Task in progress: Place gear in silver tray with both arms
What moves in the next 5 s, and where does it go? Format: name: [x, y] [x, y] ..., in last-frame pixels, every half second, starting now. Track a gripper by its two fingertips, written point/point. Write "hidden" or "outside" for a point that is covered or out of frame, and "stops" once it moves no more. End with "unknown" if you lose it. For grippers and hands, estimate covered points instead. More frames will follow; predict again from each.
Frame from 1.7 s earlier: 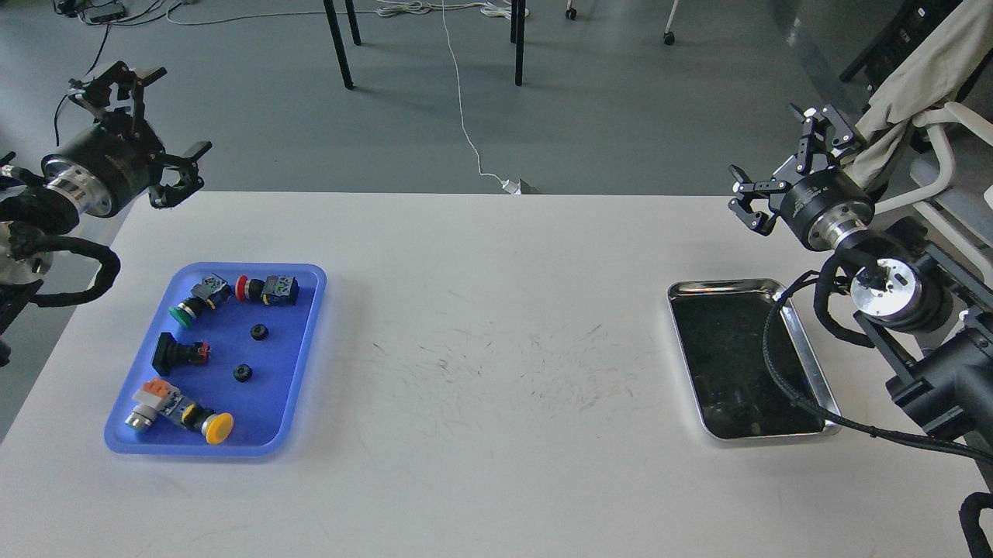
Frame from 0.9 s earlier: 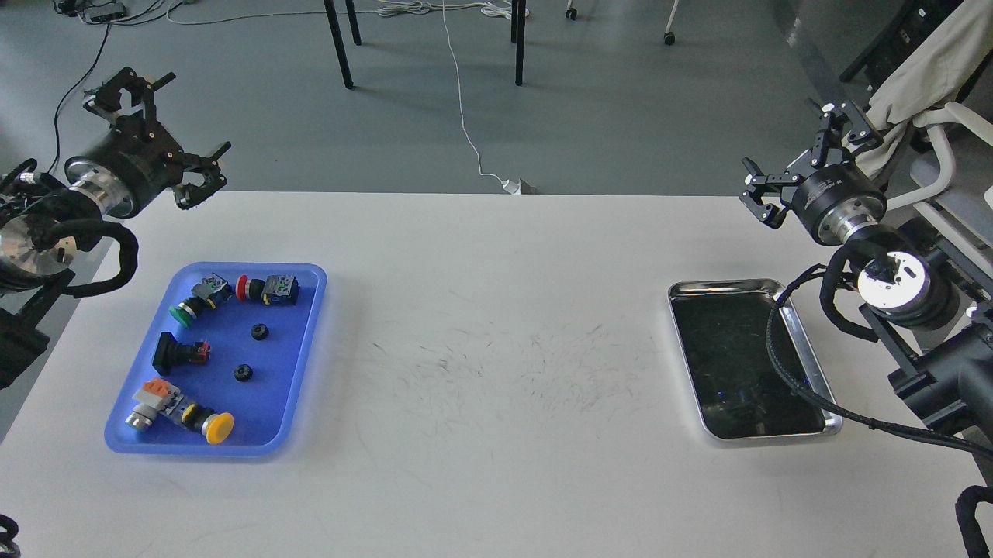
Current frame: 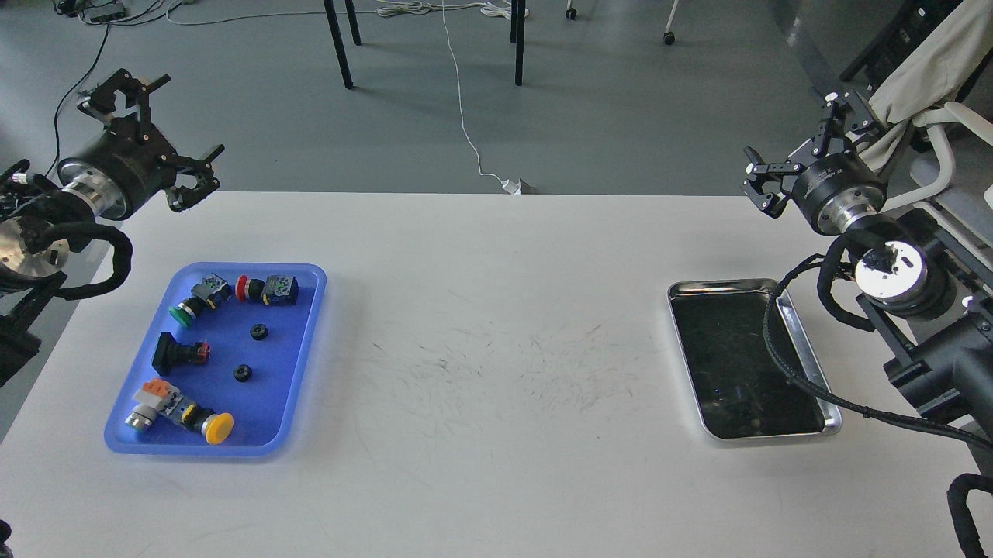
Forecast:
robot's left gripper: [162, 84]/[214, 146] [163, 86]/[215, 147] [164, 86]/[216, 148] [160, 102]/[202, 168] [137, 111]/[165, 185] [107, 87]/[119, 158] [79, 39]/[95, 115] [197, 126]/[155, 153] [265, 232]/[218, 225] [275, 291]/[231, 273] [284, 326]/[242, 302]
robot's right gripper: [812, 91]/[752, 144] [811, 92]/[751, 145] [809, 95]/[750, 148] [807, 97]/[749, 150] [796, 104]/[741, 158] [802, 105]/[746, 159] [801, 109]/[746, 163] [799, 111]/[745, 165] [794, 113]/[742, 168] [809, 106]/[756, 163] [811, 108]/[758, 164]

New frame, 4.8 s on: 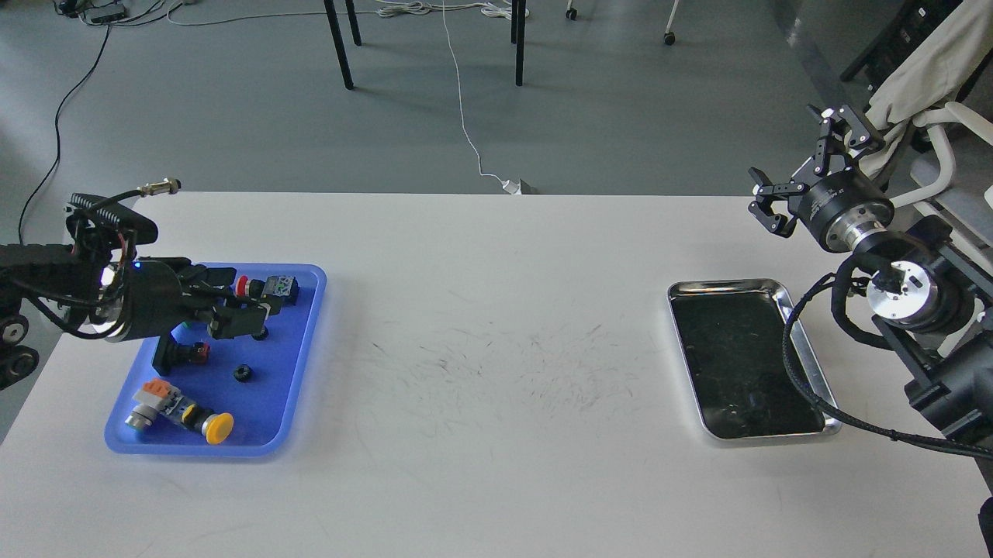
small black gear: [259, 332] hidden hidden [259, 332] [259, 332] [259, 332] [261, 332] [264, 333] [261, 332] [264, 324] [377, 309]
robot's left gripper: [283, 313]/[241, 288] [294, 323]/[253, 303] [300, 327]/[262, 309] [298, 342]/[264, 316] [288, 333]/[253, 308] [283, 339]/[252, 316] [282, 347]/[257, 328] [277, 343]/[261, 330] [265, 336]/[260, 332] [259, 319]/[254, 315] [356, 273]/[353, 268]
robot's right gripper: [809, 107]/[757, 164] [826, 103]/[772, 161] [842, 98]/[788, 157] [843, 103]/[789, 162] [845, 98]/[790, 159] [850, 100]/[796, 161] [851, 107]/[797, 167] [846, 112]/[792, 171] [840, 116]/[788, 175] [837, 117]/[785, 176] [826, 123]/[777, 183]

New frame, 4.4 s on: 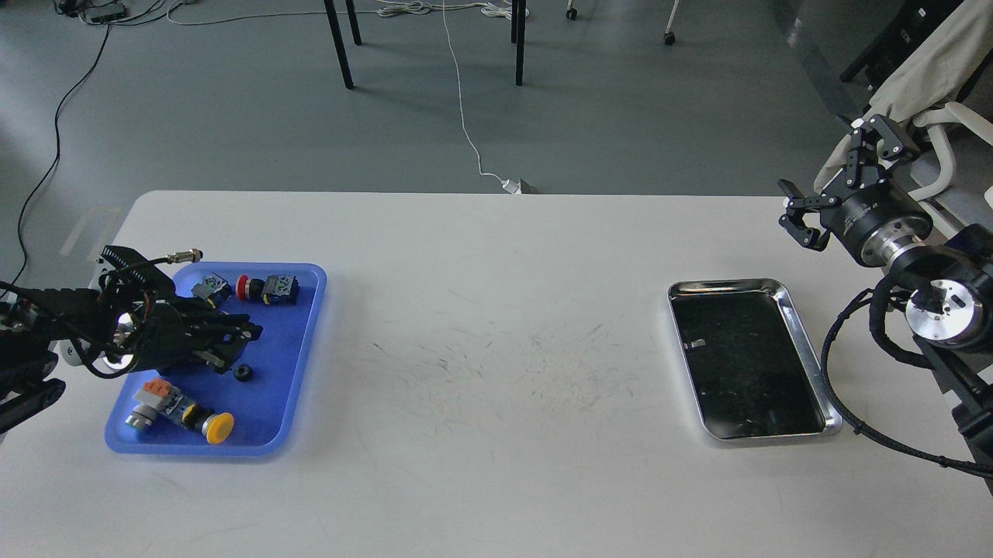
small black gear: [251, 325] [364, 310] [482, 311] [583, 347] [601, 362] [589, 363] [585, 363] [579, 374] [576, 381] stops
robot's left gripper: [256, 328]/[252, 324] [340, 271]/[336, 265] [498, 323]/[496, 316] [608, 357]/[605, 350] [599, 363]/[594, 356] [591, 372]/[584, 361] [591, 372]/[582, 358] [593, 375]/[580, 355] [617, 312]/[592, 290] [534, 135]/[491, 134] [388, 24]/[355, 54]
robot's right gripper: [838, 117]/[786, 176] [827, 123]/[777, 183] [851, 112]/[796, 171] [877, 97]/[816, 156] [881, 95]/[820, 155] [879, 98]/[819, 157] [876, 100]/[816, 159] [874, 102]/[815, 161] [869, 112]/[823, 176] [844, 103]/[808, 172] [791, 139]/[788, 201]

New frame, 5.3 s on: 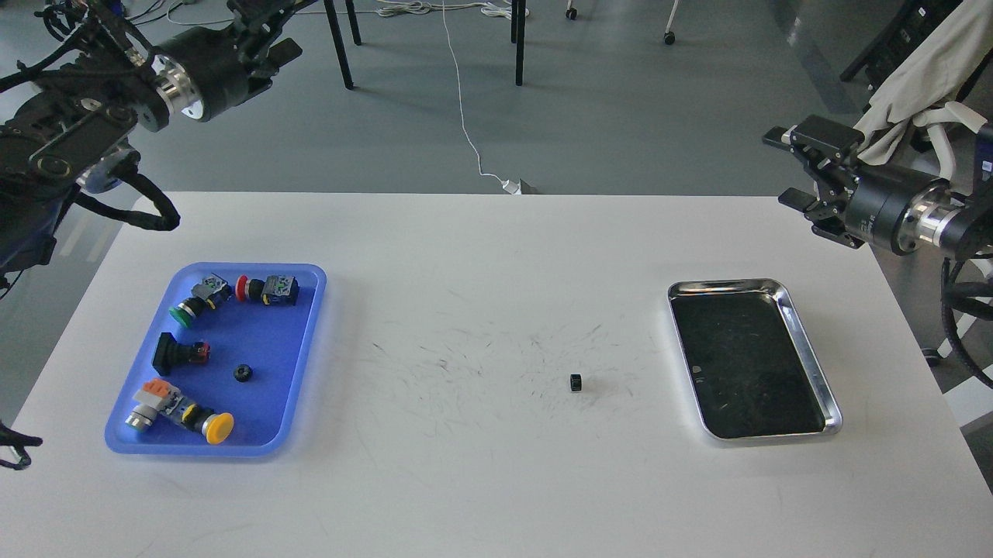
robot's left gripper: outside/[277, 42] outside/[180, 66] [93, 73]/[140, 137] [65, 54]/[133, 111] [78, 73]/[151, 121] [58, 66]/[135, 113] [41, 63]/[121, 110] [40, 66]/[120, 112] [41, 69]/[121, 115] stops
robot's right gripper: [762, 134]/[779, 187] [708, 184]/[748, 213] [643, 235]/[694, 225] [617, 268]/[663, 244] [590, 333]/[623, 298] [577, 379]/[603, 335] [566, 392]/[587, 351] [562, 403]/[582, 367] [564, 403]/[579, 374] [567, 402]/[578, 380] [571, 408]/[581, 389]

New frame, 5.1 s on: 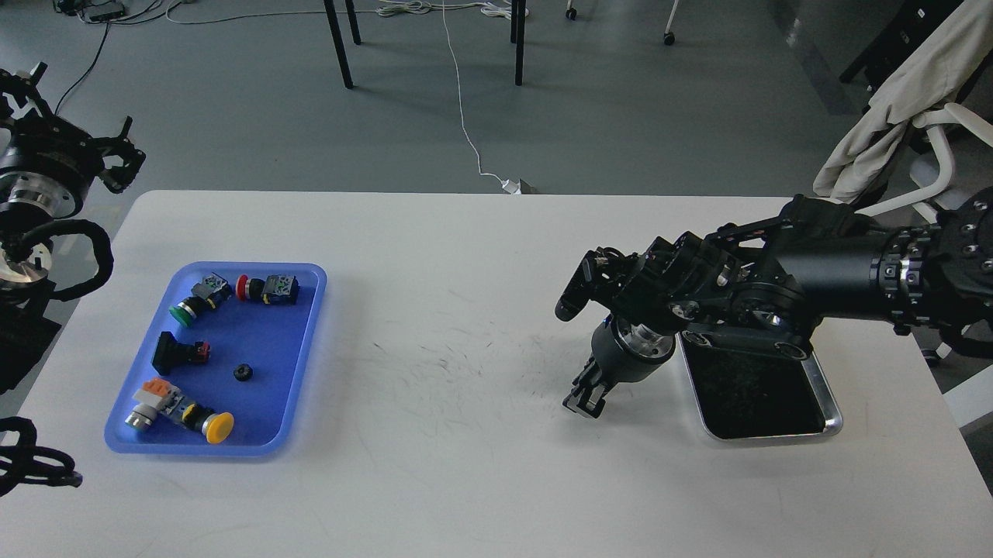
small black gear: hidden hidden hidden hidden hidden hidden hidden [587, 413] [592, 405] [617, 362] [707, 269]
robot's left gripper: [41, 75]/[120, 120] [41, 75]/[120, 121] [41, 76]/[120, 121] [40, 76]/[119, 121] [40, 76]/[119, 122] [43, 83]/[121, 128] [45, 85]/[122, 129] [42, 86]/[120, 130] [41, 86]/[120, 130] [49, 90]/[125, 135] [62, 96]/[136, 140]
robot's right gripper: [572, 408]/[581, 389] [571, 411]/[577, 399] [568, 404]/[572, 394] [567, 408]/[578, 383] [567, 408]/[578, 383] [575, 419]/[584, 399] [585, 425]/[592, 406] [592, 423]/[596, 409] [594, 413]/[595, 413] [614, 359]/[615, 358] [713, 268]/[713, 267]

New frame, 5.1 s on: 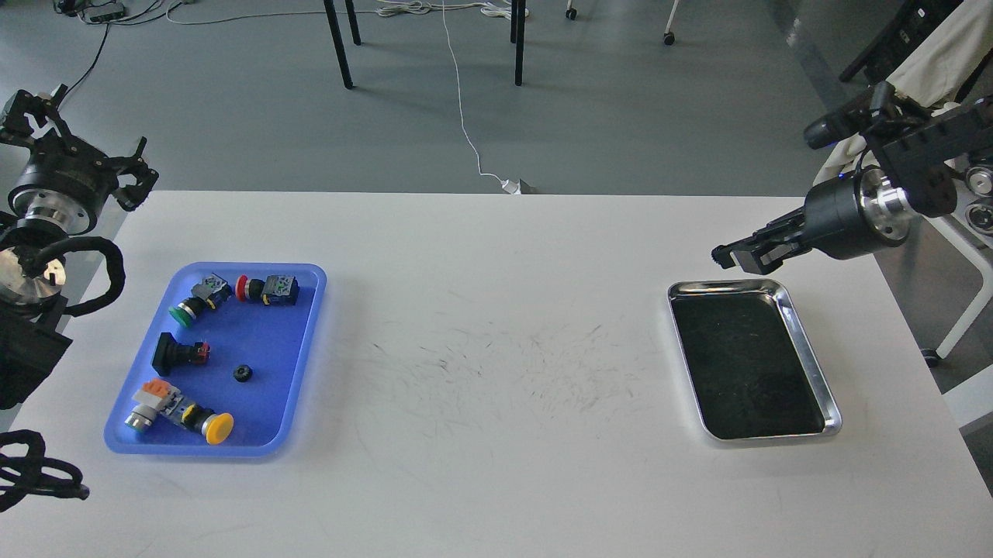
small black gear: [722, 254] [746, 263] [758, 265] [770, 268] [750, 300] [742, 321] stops
robot's right gripper: [731, 257]/[731, 257] [730, 228]/[730, 228] [779, 217]/[779, 218] [778, 258]/[779, 261] [746, 293]/[747, 296] [739, 311]/[742, 318] [742, 307]/[748, 324] [744, 305]/[750, 324] [756, 306]/[764, 325] [722, 268]/[729, 290] [715, 213]/[723, 244]

